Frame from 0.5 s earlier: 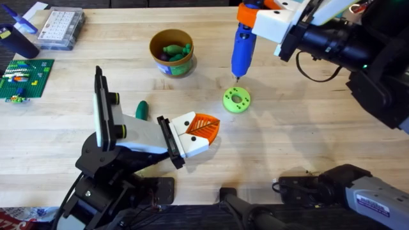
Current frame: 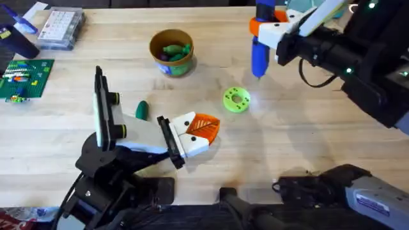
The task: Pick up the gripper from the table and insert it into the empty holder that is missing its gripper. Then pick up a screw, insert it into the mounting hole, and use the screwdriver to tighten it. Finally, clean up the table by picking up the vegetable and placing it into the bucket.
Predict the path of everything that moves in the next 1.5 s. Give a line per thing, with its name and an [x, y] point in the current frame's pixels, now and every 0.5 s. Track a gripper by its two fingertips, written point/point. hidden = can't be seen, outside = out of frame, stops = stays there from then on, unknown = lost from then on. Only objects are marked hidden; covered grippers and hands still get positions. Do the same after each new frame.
blue electric screwdriver: [263, 34] [281, 86] [279, 87] [277, 89]
right gripper: [250, 26]/[261, 17] [258, 82]/[261, 73] [256, 91]/[262, 65] [255, 100]/[263, 58]

